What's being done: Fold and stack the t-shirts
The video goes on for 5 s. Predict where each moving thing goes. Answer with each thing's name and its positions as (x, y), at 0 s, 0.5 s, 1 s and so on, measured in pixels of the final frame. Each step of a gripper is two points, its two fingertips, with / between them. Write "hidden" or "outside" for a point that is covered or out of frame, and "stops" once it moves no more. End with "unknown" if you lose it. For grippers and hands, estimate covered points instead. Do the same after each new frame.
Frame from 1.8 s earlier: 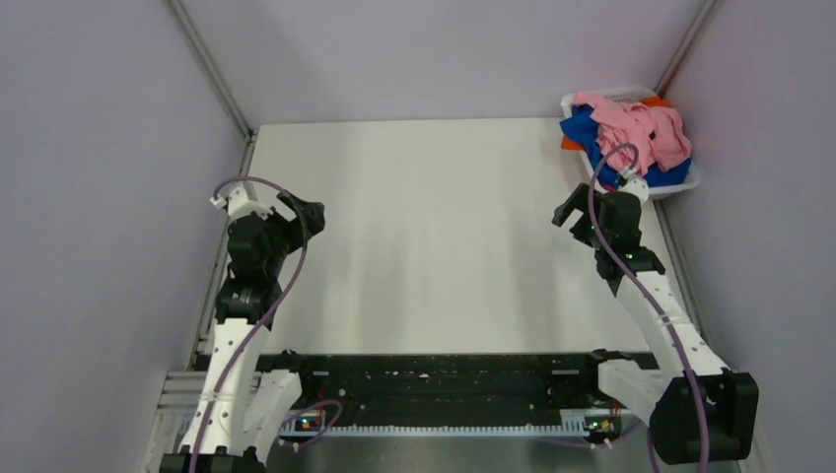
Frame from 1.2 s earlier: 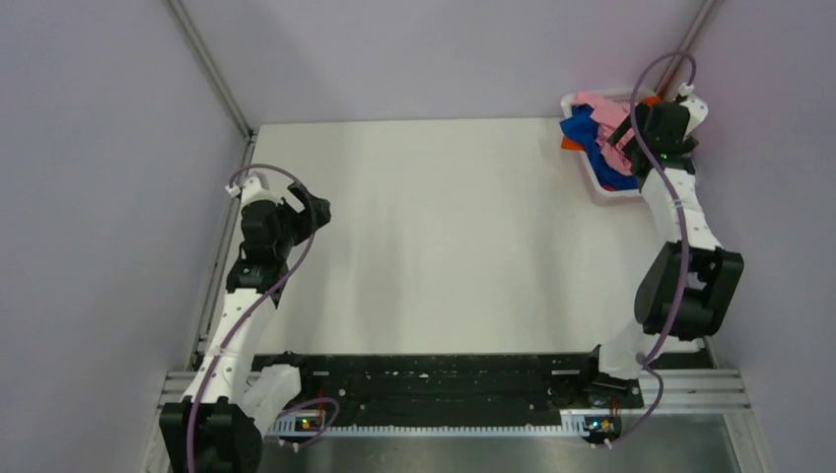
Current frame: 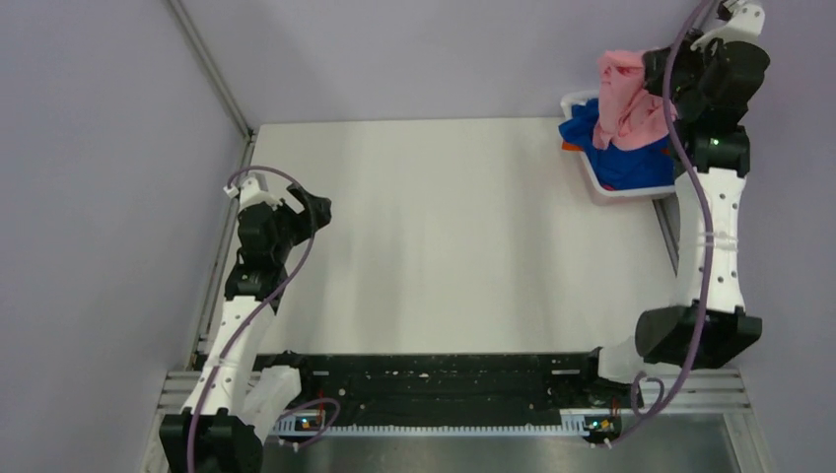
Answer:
pink t-shirt: (632, 102) (452, 162) (446, 248) (445, 250) (445, 248) (444, 247) (444, 246) (460, 242) (464, 223) (443, 214) (429, 208)
robot's left gripper: (298, 218)/(327, 200) (294, 225)/(322, 206) (310, 241)/(336, 221) (352, 273)/(379, 257) (342, 278)/(370, 260) (342, 278)/(370, 260) (359, 278)/(385, 261) (383, 261)/(390, 257) (361, 205)/(361, 205) (251, 150)/(251, 150) (259, 104)/(259, 104)
robot's right gripper: (645, 55)/(645, 55) (473, 96)/(474, 95) (509, 231)/(545, 237) (431, 255)/(462, 239) (405, 276)/(428, 267) (422, 267)/(423, 267) (442, 234)/(443, 234) (521, 217)/(522, 218) (559, 181)/(560, 182) (657, 134)/(658, 134) (616, 97)/(617, 97)

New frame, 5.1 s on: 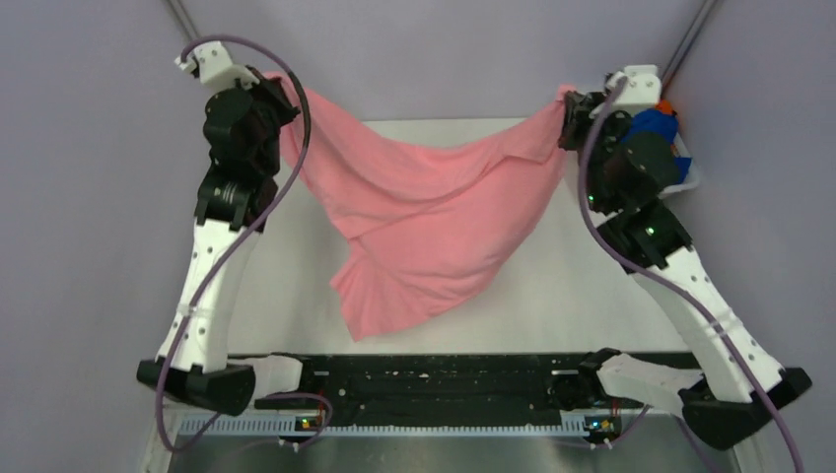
pink t-shirt: (426, 206) (415, 147) (428, 216) (428, 217) (428, 217) (431, 212) (416, 197) (498, 231) (463, 282) (444, 287) (444, 287)
robot's left gripper: (273, 80)/(273, 80) (249, 131)/(249, 131) (312, 192)/(316, 190) (326, 234)/(353, 218) (364, 283)/(387, 271) (371, 258)/(371, 258) (289, 168)/(289, 168) (220, 166)/(220, 166) (300, 147)/(300, 147) (320, 209)/(346, 192) (350, 206)/(376, 188)
robot's right gripper: (573, 91)/(574, 91) (587, 138)/(588, 139) (569, 213)/(569, 213) (557, 230)/(557, 230) (557, 229)/(558, 229) (560, 221)/(561, 221) (613, 139)/(614, 139) (768, 115)/(769, 114) (631, 91)/(632, 91) (502, 182)/(532, 189) (489, 177)/(520, 184)

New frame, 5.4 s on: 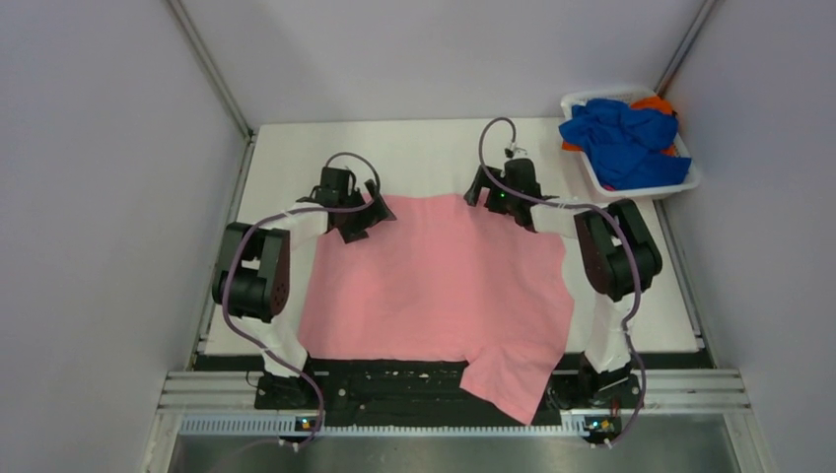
pink t-shirt: (444, 287) (445, 285) (445, 285) (445, 284) (444, 260) (440, 227) stops
robot's left gripper: (368, 234)/(394, 218) (368, 234)/(394, 217) (359, 237)/(387, 220) (349, 235)/(378, 219) (345, 210)/(372, 194) (344, 177)/(367, 158) (318, 196)/(345, 174) (303, 303)/(327, 277) (303, 303)/(313, 291) (310, 286)/(310, 286) (308, 277)/(308, 277)
robot's right gripper: (465, 197)/(494, 203) (448, 149)/(477, 156) (471, 169)/(504, 173) (497, 233)/(532, 238) (492, 198)/(525, 204) (491, 173)/(522, 180) (520, 186)/(553, 198) (527, 223)/(559, 237) (527, 223)/(559, 236) (527, 224)/(560, 237) (500, 238)/(536, 245)

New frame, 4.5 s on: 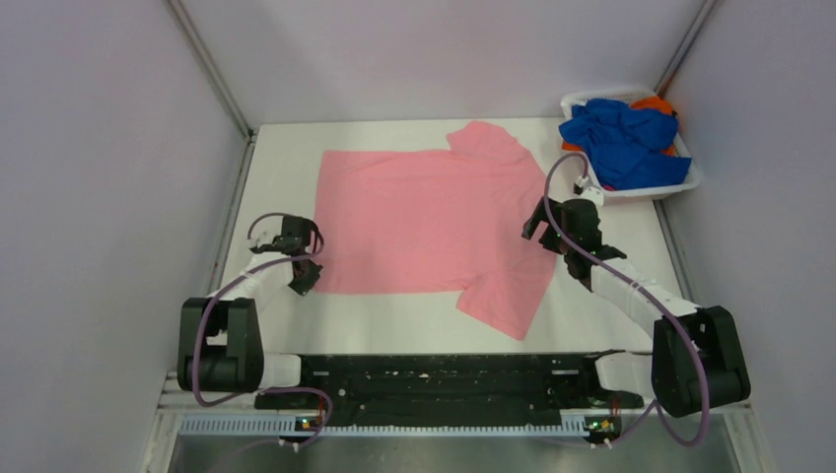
pink t-shirt: (439, 225) (439, 225) (439, 225) (439, 227) (439, 237) (434, 222) (432, 212) stops
robot's left gripper: (310, 285)/(310, 285) (308, 277)/(308, 277) (309, 280)/(309, 280) (308, 284)/(308, 284) (306, 299)/(306, 299) (311, 270)/(311, 270) (311, 242)/(311, 242) (309, 235)/(309, 235) (301, 235)/(323, 208) (321, 245)/(344, 220) (321, 246)/(344, 221)
robot's right gripper: (527, 224)/(560, 237) (497, 242)/(533, 248) (500, 318)/(522, 315) (502, 326)/(504, 326) (507, 330)/(508, 330) (504, 255)/(505, 255) (508, 224)/(509, 224) (514, 212)/(515, 212) (492, 192)/(527, 195) (468, 228)/(501, 230) (453, 184)/(485, 187)

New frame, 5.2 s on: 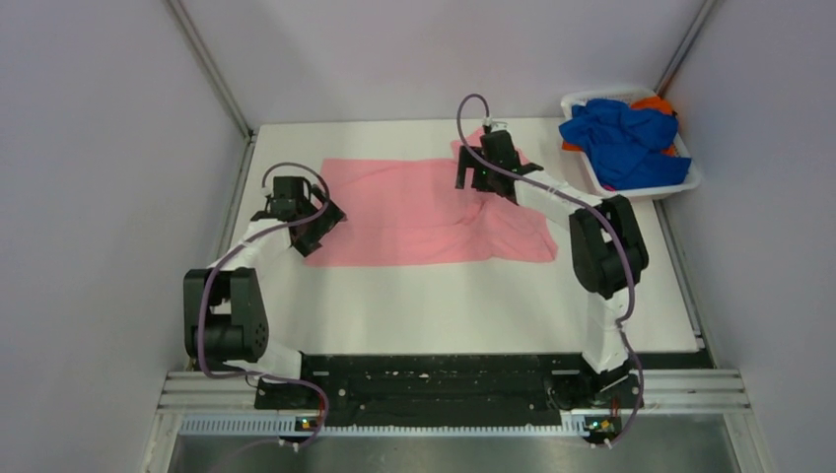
pink t-shirt: (432, 205) (434, 207) (435, 233) (437, 251) stops
robot's left gripper: (321, 244)/(344, 219) (340, 237)/(362, 213) (334, 268)/(357, 243) (322, 282)/(347, 257) (303, 240)/(328, 215) (303, 216)/(325, 197) (310, 204)/(323, 195) (317, 205)/(317, 204) (320, 213)/(320, 213) (320, 207)/(320, 207) (315, 207)/(315, 207)
robot's right gripper: (457, 181)/(491, 183) (489, 233)/(522, 241) (512, 270)/(544, 286) (504, 261)/(537, 273) (445, 245)/(477, 251) (434, 210)/(466, 213) (470, 165)/(502, 172) (461, 151)/(492, 154) (464, 160)/(490, 160) (485, 164)/(485, 164) (495, 164)/(495, 164)

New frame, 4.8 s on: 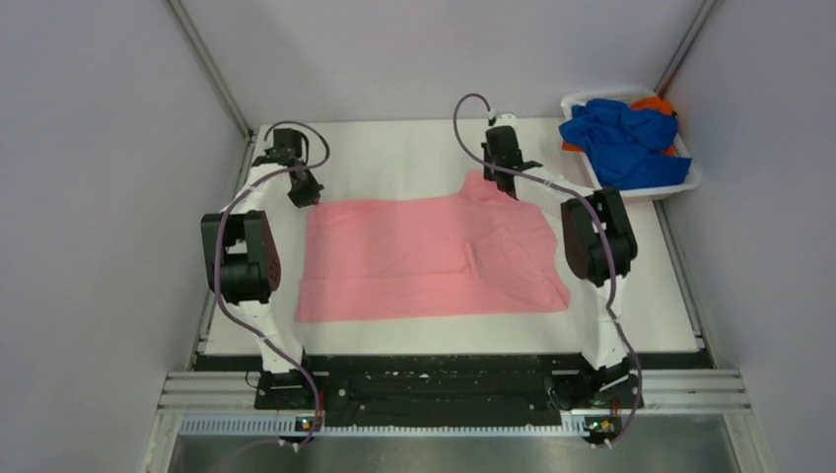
pink t-shirt: (438, 255) (436, 259) (433, 270) (432, 273) (432, 273) (432, 273) (430, 274) (429, 273) (427, 259) (437, 238) (449, 223)
robot's left gripper: (316, 202)/(316, 202) (311, 213)/(311, 213) (310, 241)/(310, 241) (301, 270)/(306, 264) (295, 253)/(318, 225) (320, 260)/(343, 235) (320, 263)/(343, 239) (332, 258)/(356, 235) (339, 270)/(364, 248) (395, 285)/(420, 265) (437, 287)/(465, 273)
robot's right gripper: (492, 167)/(492, 167) (496, 178)/(496, 178) (511, 213)/(512, 213) (498, 277)/(509, 276) (486, 254)/(520, 257) (464, 248)/(495, 252) (423, 310)/(452, 298) (462, 278)/(495, 280) (478, 236)/(506, 252) (459, 167)/(484, 182) (445, 137)/(468, 149)

